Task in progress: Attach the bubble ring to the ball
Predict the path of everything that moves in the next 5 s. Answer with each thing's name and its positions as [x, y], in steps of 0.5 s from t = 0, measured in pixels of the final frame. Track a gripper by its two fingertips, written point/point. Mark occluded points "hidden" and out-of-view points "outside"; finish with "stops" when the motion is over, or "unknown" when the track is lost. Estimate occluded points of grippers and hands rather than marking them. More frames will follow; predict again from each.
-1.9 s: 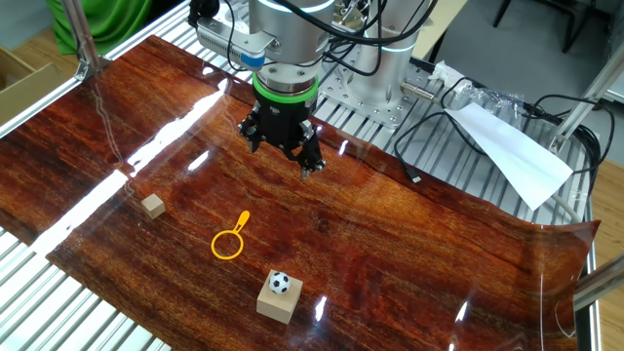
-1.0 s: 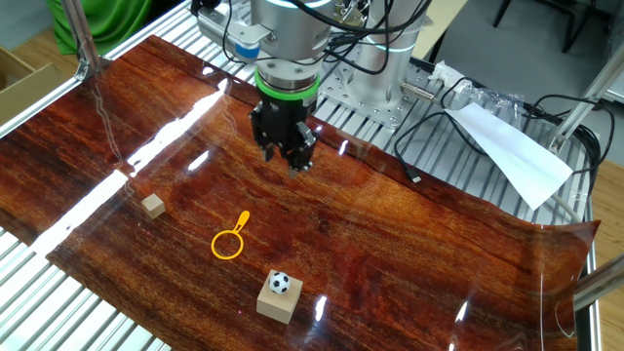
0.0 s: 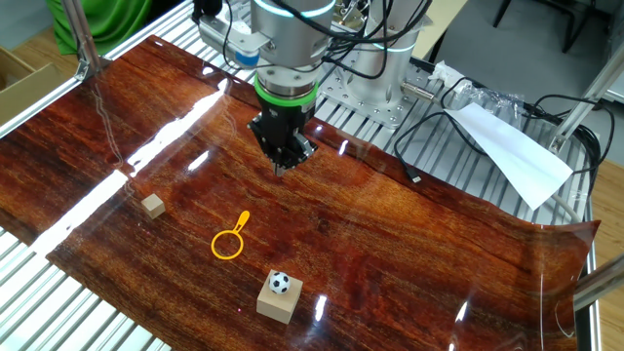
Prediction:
black two-finger gripper: [276, 175]/[280, 176] [273, 180]/[277, 182] [269, 186]/[273, 188] [266, 191]/[270, 193] [263, 194]/[267, 196] [260, 197]/[264, 199] [256, 200]/[260, 202] [256, 201]/[260, 203] [249, 205]/[253, 207] [244, 210]/[248, 212] [242, 213]/[246, 215]

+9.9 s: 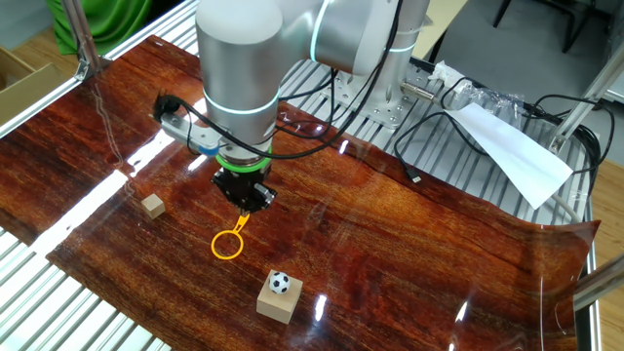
black two-finger gripper: [241, 214]/[245, 216] [240, 218]/[244, 220] [239, 222]/[243, 224] [234, 220]/[247, 227] stops

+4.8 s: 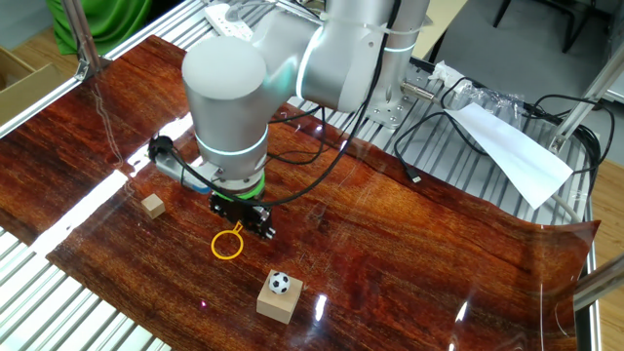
black two-finger gripper: [232, 221]/[248, 230] [233, 221]/[248, 230] [233, 220]/[249, 229] [234, 219]/[250, 228] [235, 219]/[249, 227] [241, 221]/[248, 225] [241, 222]/[248, 225] [241, 222]/[248, 226] [241, 222]/[248, 226] [242, 221]/[248, 225] [246, 220]/[252, 224]

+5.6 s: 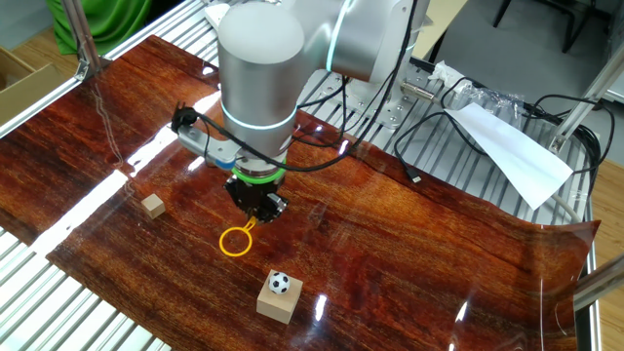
yellow bubble ring: [242, 233] [250, 231] [258, 228] [264, 228] [269, 230] [273, 238] [276, 246] [281, 253] [285, 257] stops
black two-finger gripper: [251, 218]/[256, 222] [258, 216]/[264, 220] [266, 213]/[272, 217] [273, 214]/[279, 217] [279, 215]/[285, 219] [283, 224]/[289, 228] [288, 232]/[293, 237] [293, 240]/[298, 244] [296, 245]/[301, 250] stops

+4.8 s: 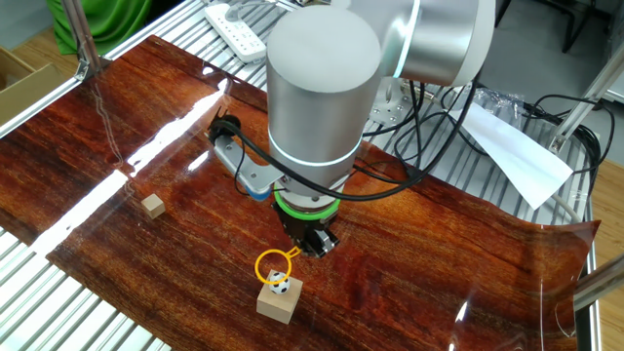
yellow bubble ring: [284, 259] [284, 261] [286, 261] [286, 263] [287, 262] [287, 263] [287, 265] [287, 267] [288, 271] [286, 273] [283, 275]

